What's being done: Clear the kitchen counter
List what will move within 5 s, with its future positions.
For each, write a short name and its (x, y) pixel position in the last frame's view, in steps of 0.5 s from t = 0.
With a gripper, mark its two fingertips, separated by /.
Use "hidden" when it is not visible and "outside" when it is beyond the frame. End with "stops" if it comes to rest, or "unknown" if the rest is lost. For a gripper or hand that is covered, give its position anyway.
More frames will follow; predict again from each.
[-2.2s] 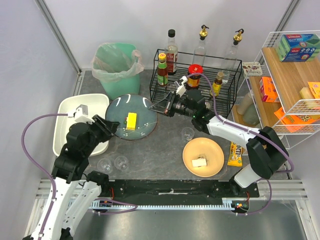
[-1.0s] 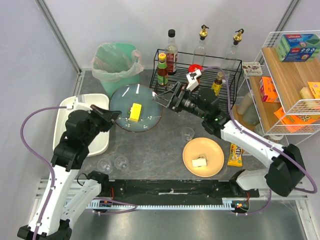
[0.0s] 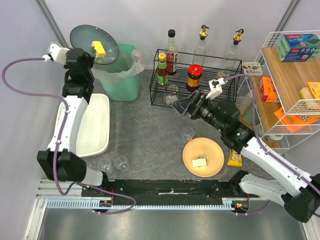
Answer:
dark blue plate: (94, 45) (94, 39) (86, 39) (76, 62) (79, 96) (91, 109) (95, 111) (95, 117) (94, 119) stops
white plastic tub: (82, 125) (82, 125) (82, 125) (82, 125) (82, 125) (84, 125) (89, 125) stops
robot's left gripper: (85, 53)/(85, 53) (83, 43)/(83, 43) (78, 42)/(78, 42) (58, 64)/(58, 64) (73, 104)/(73, 104) (80, 113)/(80, 113) (84, 116)/(86, 111) (82, 130)/(87, 118) (79, 133)/(85, 119) (125, 112)/(136, 105) (161, 132)/(171, 131)
robot's right gripper: (171, 102)/(181, 104) (174, 107)/(185, 109) (174, 108)/(185, 109) (173, 109)/(184, 110) (174, 114)/(185, 115) (174, 116)/(184, 116) (175, 121)/(186, 121) (178, 125)/(190, 127) (193, 130)/(209, 133) (199, 132)/(215, 136) (193, 135)/(207, 135)

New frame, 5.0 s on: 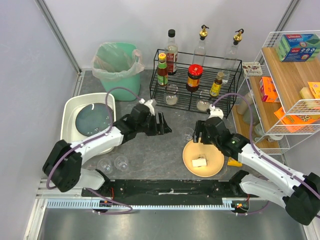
orange plate: (203, 157) (203, 157) (201, 157) (199, 157) (195, 158) (183, 159) (175, 145) (158, 109) (139, 75) (119, 59) (102, 48)
white cake piece: (199, 163) (199, 163) (197, 163) (194, 163) (190, 163) (178, 164) (170, 150) (154, 116) (138, 83) (120, 67) (105, 56)
robot's left gripper: (160, 132)/(171, 131) (177, 148)/(185, 149) (181, 152)/(186, 152) (183, 152)/(185, 152) (177, 152)/(177, 152) (164, 154)/(164, 154) (158, 136)/(158, 136) (140, 107)/(140, 107) (121, 78)/(121, 78) (94, 66)/(94, 66) (86, 61)/(86, 61)
robot's right gripper: (193, 135)/(207, 135) (192, 130)/(206, 131) (192, 130)/(206, 130) (192, 130)/(206, 131) (192, 130)/(206, 131) (192, 130)/(206, 131) (191, 126)/(206, 127) (192, 123)/(208, 125) (193, 123)/(209, 124) (193, 123)/(208, 125) (191, 125)/(207, 126)

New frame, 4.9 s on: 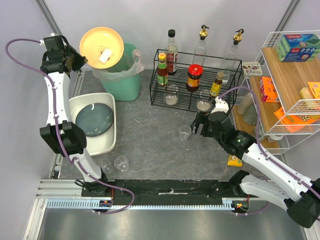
orange plate: (102, 48) (103, 49) (96, 41) (94, 62) (93, 83) (91, 105) (94, 113) (95, 118) stops
white cake piece: (105, 56) (107, 58) (110, 66) hidden hidden hidden hidden hidden hidden hidden hidden
robot's left gripper: (86, 60)/(86, 60) (88, 59)/(88, 59) (80, 51)/(80, 51) (76, 55)/(76, 55) (64, 73)/(64, 73) (74, 117)/(74, 117) (85, 127)/(85, 127) (82, 136)/(89, 123) (89, 117)/(99, 105) (127, 112)/(140, 109) (130, 109)/(142, 108)
robot's right gripper: (191, 125)/(207, 126) (191, 124)/(207, 126) (192, 123)/(208, 125) (192, 123)/(208, 125) (191, 123)/(207, 124) (192, 124)/(207, 125) (192, 127)/(207, 128) (190, 129)/(206, 130) (187, 132)/(202, 129) (177, 140)/(191, 133) (176, 137)/(185, 132)

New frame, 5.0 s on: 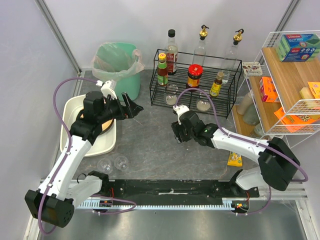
clear cup: hidden hidden (180, 127) (173, 118) (167, 110) (162, 104) (156, 102) hidden (99, 123) (105, 131) (107, 137)
robot's left gripper: (130, 109)/(142, 108) (130, 110)/(142, 109) (138, 107)/(147, 107) (153, 106)/(157, 107) (157, 108)/(159, 109) (158, 107)/(158, 108) (145, 103)/(151, 101) (104, 114)/(115, 112) (94, 125)/(104, 122) (101, 134)/(111, 132) (103, 137)/(112, 134)
robot's right gripper: (176, 137)/(185, 132) (180, 133)/(180, 133) (174, 122)/(174, 122) (164, 110)/(164, 110) (163, 107)/(163, 107) (163, 106)/(163, 106) (169, 109)/(180, 104) (175, 113)/(189, 110) (173, 118)/(187, 115) (172, 120)/(186, 118) (171, 121)/(185, 119)

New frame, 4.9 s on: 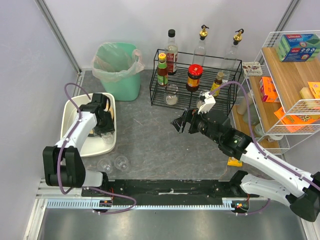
clear cup: (122, 163) (122, 163) (122, 163) (122, 163) (122, 163) (122, 163) (127, 161) (136, 142) (139, 107) (136, 105) (136, 104)
robot's left gripper: (103, 136)/(112, 134) (102, 138)/(113, 135) (97, 128)/(114, 124) (97, 112)/(114, 109) (86, 108)/(104, 106) (84, 108)/(102, 106) (86, 107)/(104, 105) (106, 106)/(120, 106) (123, 104)/(131, 104) (129, 105)/(134, 107) (132, 105)/(135, 106)
robot's right gripper: (171, 121)/(185, 119) (171, 122)/(184, 119) (169, 128)/(182, 123) (141, 155)/(153, 143) (128, 157)/(138, 147) (125, 160)/(132, 153) (128, 156)/(128, 156) (145, 134)/(145, 134) (146, 103)/(146, 103) (143, 101)/(143, 101) (142, 102)/(142, 102)

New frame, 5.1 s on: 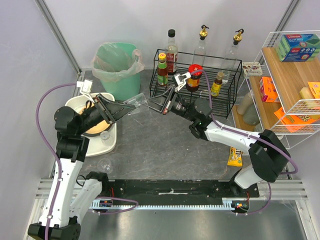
clear cup: (136, 104) (135, 104) hidden hidden (74, 139) (77, 143) stops
robot's left gripper: (133, 105)/(134, 106) (126, 101)/(130, 101) (90, 115)/(98, 109) (76, 129)/(81, 121) (73, 147)/(75, 139) (75, 149)/(76, 140) (70, 146)/(73, 129) (63, 121)/(71, 104) (74, 111)/(85, 99) stops
robot's right gripper: (142, 102)/(142, 102) (147, 100)/(153, 102) (165, 117)/(178, 120) (168, 123)/(181, 125) (167, 125)/(180, 128) (167, 127)/(180, 129) (164, 132)/(178, 131) (126, 150)/(139, 141) (108, 165)/(118, 156) (106, 161)/(114, 156) (112, 160)/(115, 158)

